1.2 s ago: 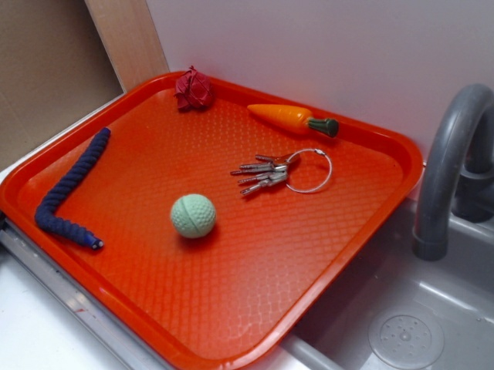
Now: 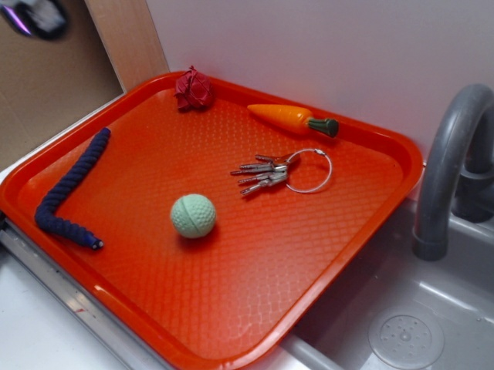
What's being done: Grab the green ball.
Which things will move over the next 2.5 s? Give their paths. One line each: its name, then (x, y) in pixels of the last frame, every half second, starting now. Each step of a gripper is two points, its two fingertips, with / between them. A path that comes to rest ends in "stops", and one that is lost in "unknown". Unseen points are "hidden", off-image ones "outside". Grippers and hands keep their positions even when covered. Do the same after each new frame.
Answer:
green dimpled ball: (193, 216) (193, 216) (191, 215) (189, 215) (175, 195) (144, 160)
robot's right gripper: (50, 40)/(69, 43) (140, 124)/(173, 134) (179, 179)/(211, 198) (186, 212)/(217, 237) (195, 216)/(217, 237) (136, 135)/(151, 147)

